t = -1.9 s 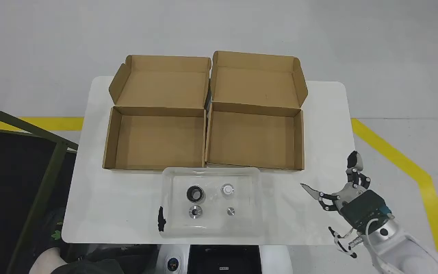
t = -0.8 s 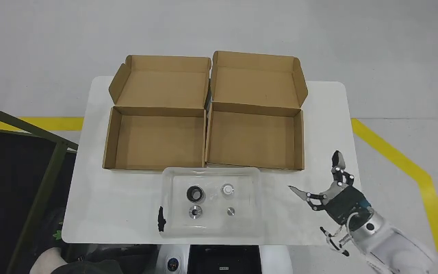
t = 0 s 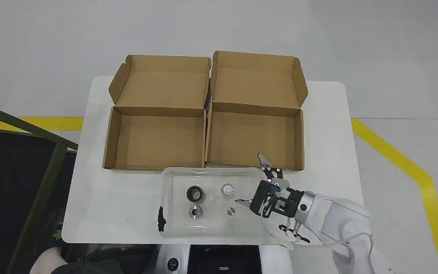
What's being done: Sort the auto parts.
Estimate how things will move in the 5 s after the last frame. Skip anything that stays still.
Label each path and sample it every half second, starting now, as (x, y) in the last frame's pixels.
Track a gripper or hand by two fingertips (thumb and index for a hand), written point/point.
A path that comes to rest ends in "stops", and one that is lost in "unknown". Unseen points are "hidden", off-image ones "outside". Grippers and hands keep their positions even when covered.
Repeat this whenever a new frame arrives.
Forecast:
small white bottle: (228, 190) (228, 190) (228, 190) (228, 190) (228, 190) (225, 190) (216, 186) (213, 177) (216, 157) (221, 136) (224, 125)
robot's right gripper: (236, 203)/(257, 155) (224, 214)/(237, 166) (218, 219)/(229, 172) (218, 219)/(229, 173) (221, 199)/(226, 182) (215, 201)/(218, 186) (206, 199)/(209, 182) (206, 183)/(210, 166) (210, 165)/(216, 147) (214, 141)/(221, 126) (217, 129)/(223, 116)

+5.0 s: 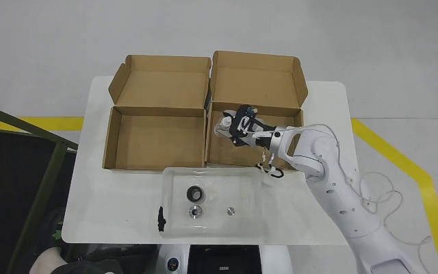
robot's right gripper: (217, 129)/(223, 116) (219, 122)/(225, 110) (220, 123)/(226, 112) (215, 133)/(235, 98) (212, 155)/(231, 109) (213, 200)/(226, 148) (217, 220)/(224, 169) (222, 227)/(226, 178) (227, 228)/(229, 181) (228, 230)/(229, 184) (227, 225)/(228, 193)

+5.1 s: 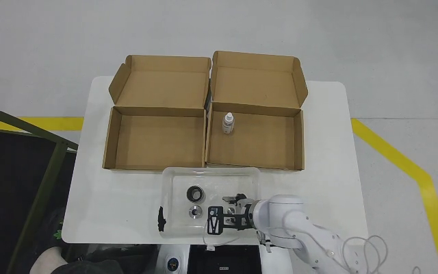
small silver metal plug: (231, 211) (230, 211) (220, 207) (218, 190) (227, 171) (229, 157) (229, 143) hidden hidden hidden hidden
robot's right gripper: (227, 223)/(228, 196) (228, 213)/(228, 207) (216, 210)/(216, 204) (214, 192)/(214, 185) (223, 173)/(224, 166) (223, 159)/(225, 153) (225, 146)/(227, 140) (225, 142)/(227, 136) (229, 141)/(230, 136) (229, 143)/(230, 138) (224, 148)/(227, 132)

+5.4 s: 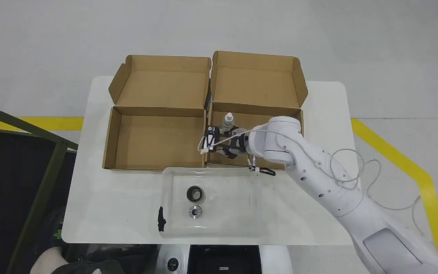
dark metal cylindrical sleeve: (195, 195) (195, 195) (195, 195) (195, 195) (195, 194) (194, 194) (194, 193) (190, 193) (186, 193) (182, 190) (175, 179)
robot's right gripper: (217, 153)/(221, 132) (201, 172)/(203, 144) (189, 203)/(190, 167) (187, 218)/(186, 177) (191, 208)/(192, 175) (193, 205)/(194, 173) (193, 204)/(194, 174) (190, 202)/(190, 182) (184, 205)/(184, 185) (182, 203)/(182, 181) (176, 195)/(177, 172)

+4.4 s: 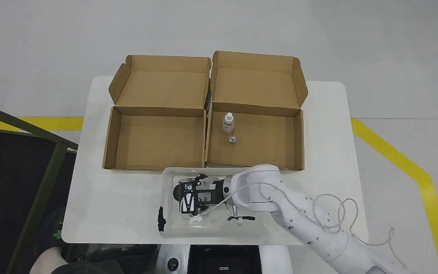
dark metal cylindrical sleeve: (183, 192) (177, 181) (172, 167) (175, 143) (179, 129) (181, 126) (175, 125) (170, 133) (167, 151) (166, 162) (166, 162)
human hand: outside outside outside (91, 262)/(60, 269) (95, 258)/(66, 262) (98, 253)/(73, 256) (94, 254)/(69, 258) outside outside outside outside
robot's right gripper: (182, 204)/(182, 182) (178, 197)/(179, 175) (169, 178)/(171, 155) (171, 149)/(177, 129) (174, 139)/(181, 121) (178, 133)/(185, 116) (181, 130)/(184, 121) (168, 144)/(172, 127) (167, 170)/(170, 149) (177, 197)/(179, 174) (182, 213)/(182, 189)

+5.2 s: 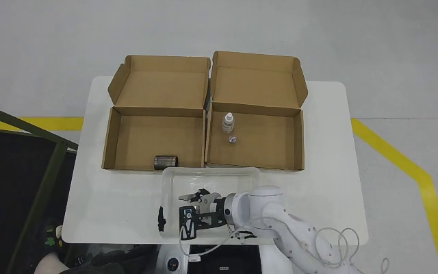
silver flanged bushing: (196, 212) (196, 212) (196, 212) (195, 211) (193, 211) (187, 206) (184, 193) (185, 179) (187, 164) (184, 147) hidden
robot's right gripper: (184, 218)/(183, 195) (190, 220)/(189, 197) (192, 221)/(191, 198) (192, 221)/(191, 198) (189, 217)/(189, 204) (183, 214)/(183, 201) (179, 201)/(180, 186) (181, 186)/(183, 170) (182, 170)/(184, 156) (178, 155)/(180, 141) (174, 143)/(177, 131)

